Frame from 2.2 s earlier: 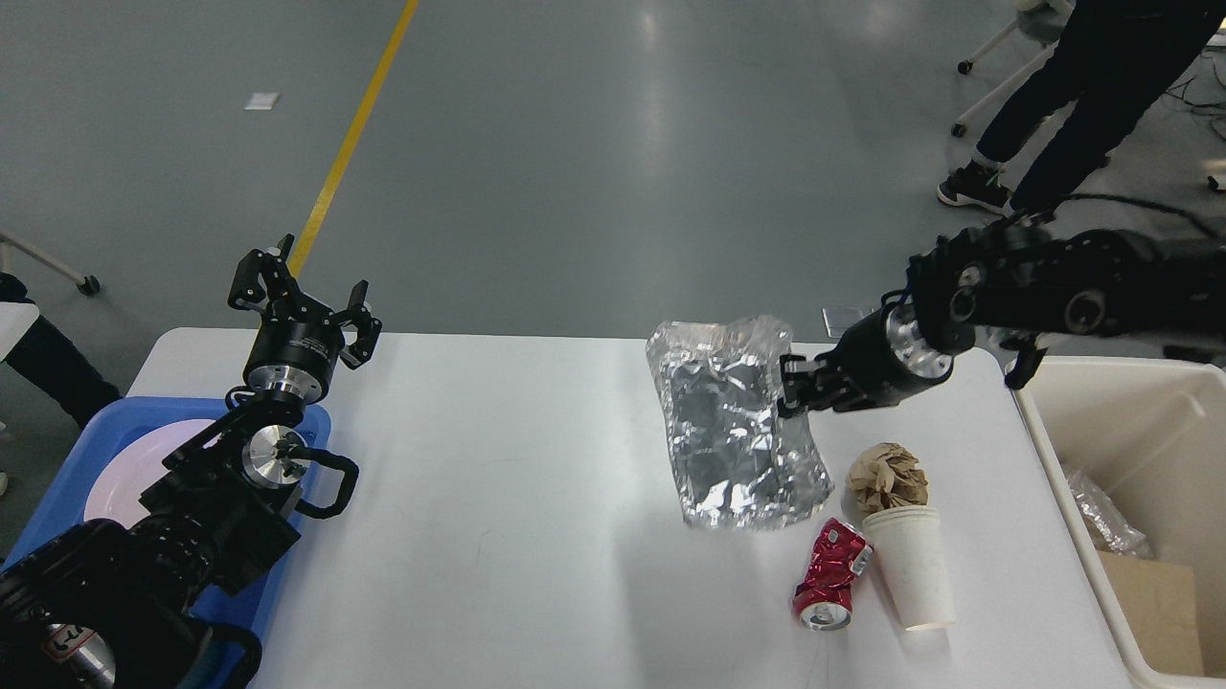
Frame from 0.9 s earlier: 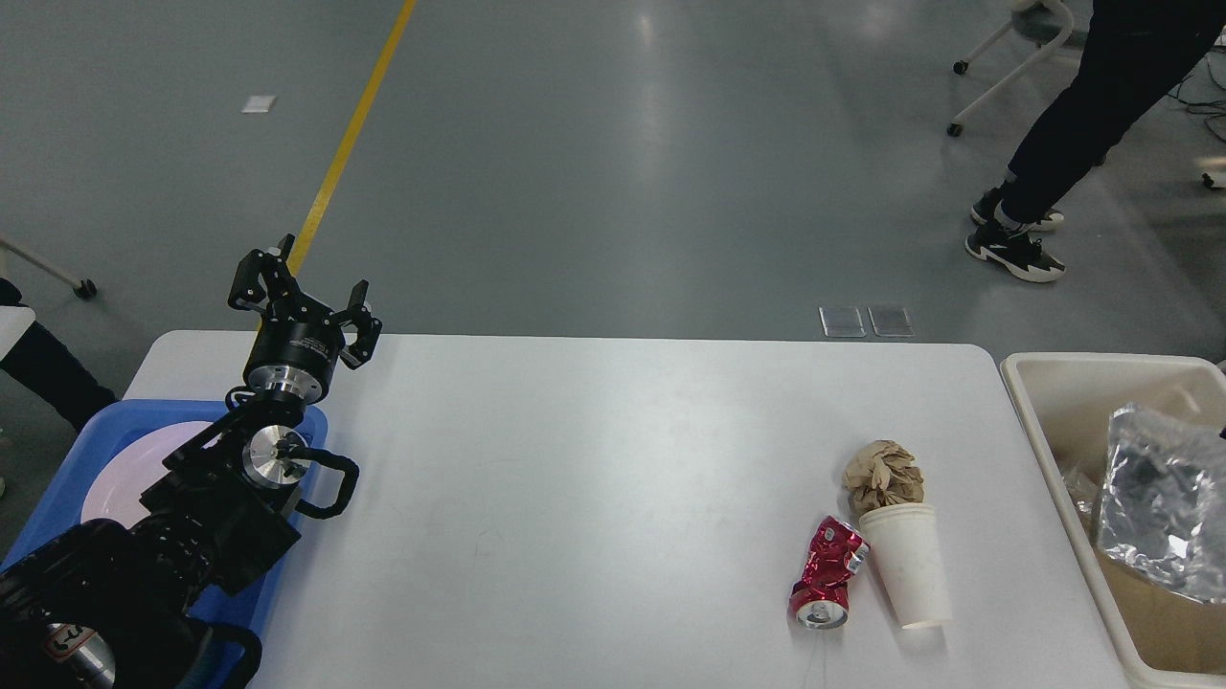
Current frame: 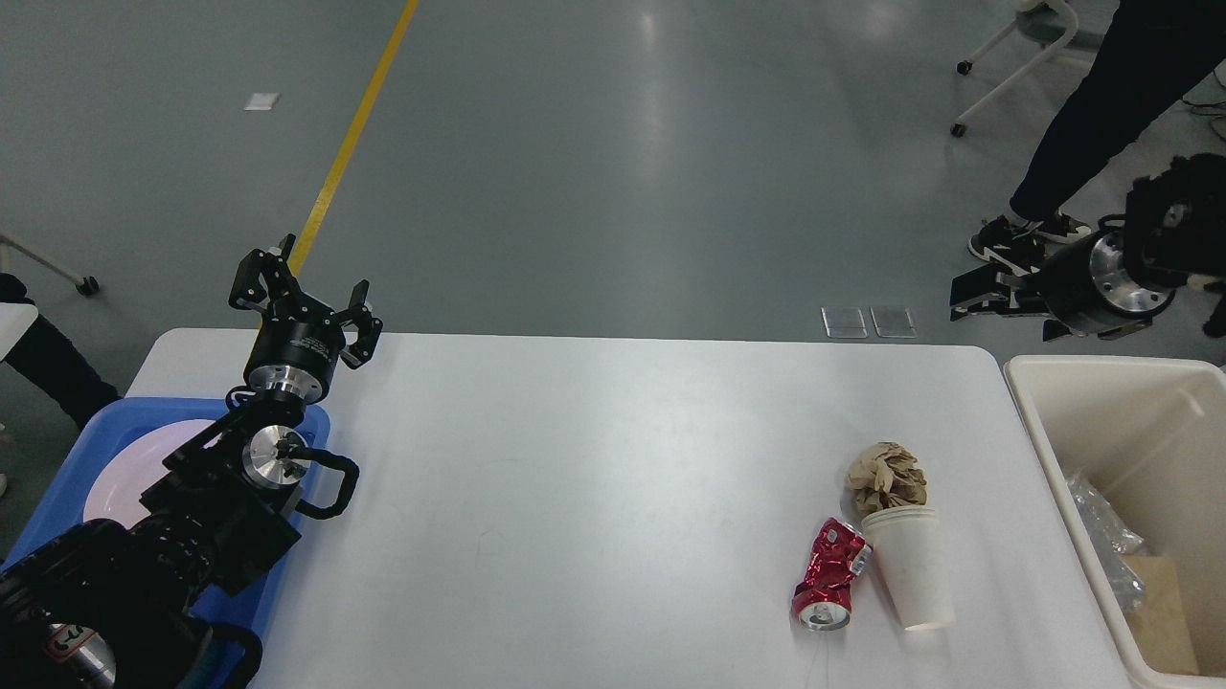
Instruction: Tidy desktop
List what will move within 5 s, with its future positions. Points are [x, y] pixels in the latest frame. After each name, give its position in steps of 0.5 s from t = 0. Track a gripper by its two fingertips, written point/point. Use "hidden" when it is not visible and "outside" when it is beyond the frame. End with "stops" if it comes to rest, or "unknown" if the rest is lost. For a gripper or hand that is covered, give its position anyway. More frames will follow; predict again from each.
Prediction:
crushed red can: [830, 574] [830, 574] [830, 574] [830, 574] [830, 574] [825, 573] [820, 549] [883, 336] [1103, 265] hidden hidden
robot's right gripper: [951, 314]/[1035, 331] [885, 398]/[976, 409] [818, 545]/[892, 568] [804, 553]/[875, 575] [804, 552]/[869, 574] [814, 580]/[822, 583] [808, 570]/[808, 570] [880, 328]/[880, 328] [1094, 254]/[1094, 254] [1175, 444]/outside [1073, 403]/[1152, 437]

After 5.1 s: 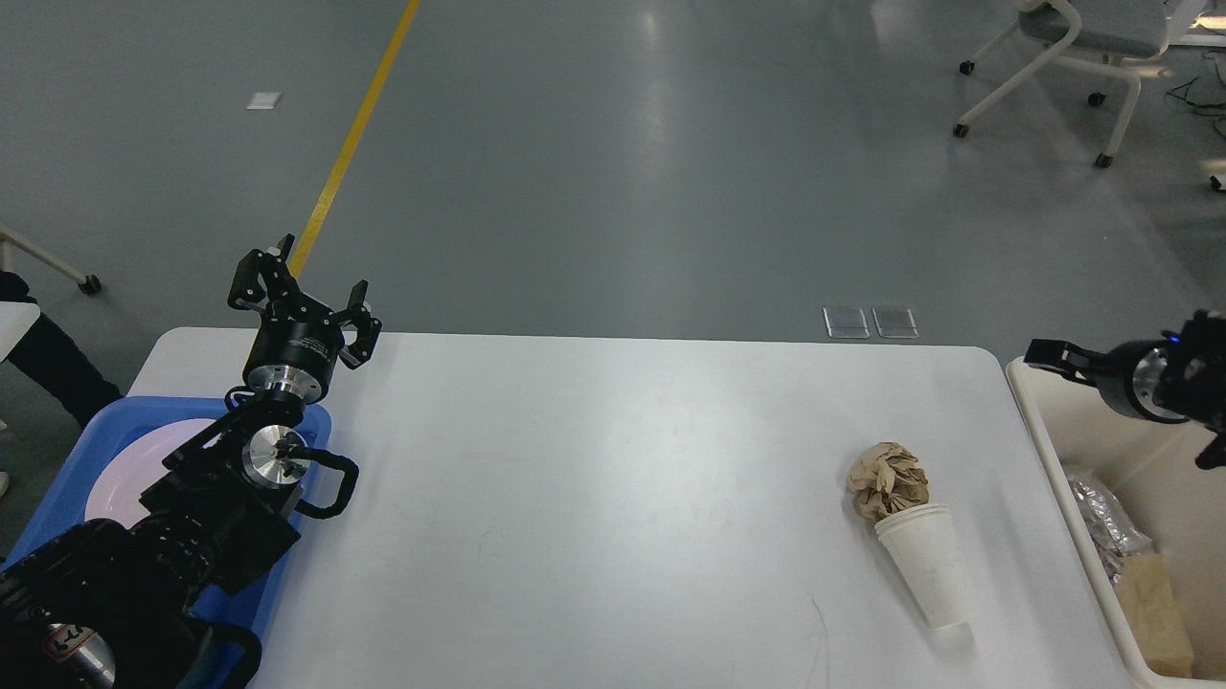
white paper cup: [925, 563] [925, 563] [925, 563] [925, 563] [918, 566] [977, 536] [1054, 452] [1132, 437] [1210, 422] [1203, 488] hidden
robot's right gripper: [1036, 360]/[1114, 387] [875, 281]/[965, 289] [879, 400]/[967, 406] [878, 536]/[954, 515] [881, 578]/[946, 559] [937, 536]/[937, 536] [1013, 344]/[1013, 344] [1026, 167]/[1026, 167] [1186, 384]/outside [1144, 445]/outside [1025, 373]/[1106, 389]

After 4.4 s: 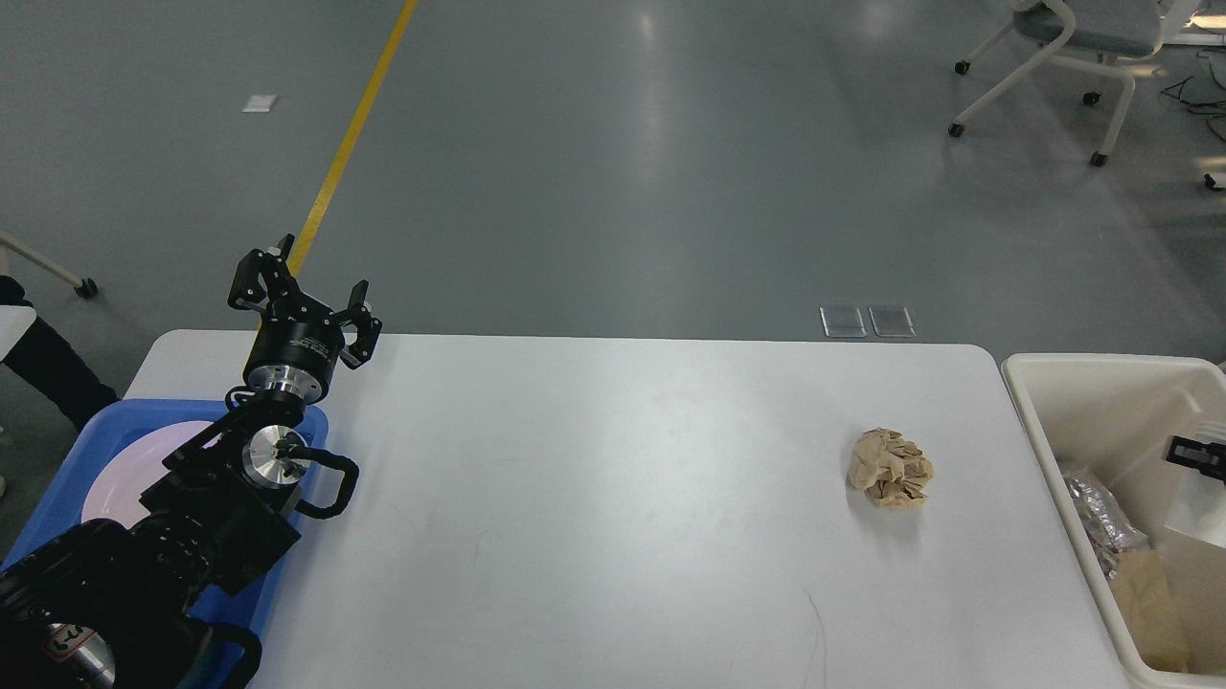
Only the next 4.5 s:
crumpled brown paper ball: [893, 469] [893, 469] [893, 469] [893, 469] [893, 469] [884, 469] [880, 453] [927, 357] [1043, 316] [1211, 410]
robot's right gripper: [1165, 447]/outside [1062, 387]/[1146, 405] [893, 337]/[973, 336] [866, 407]/[950, 407] [854, 449]/[926, 458] [862, 459]/[881, 461] [872, 465]/[872, 465] [911, 318]/[911, 318] [1112, 321]/[1112, 321] [1168, 421]/outside

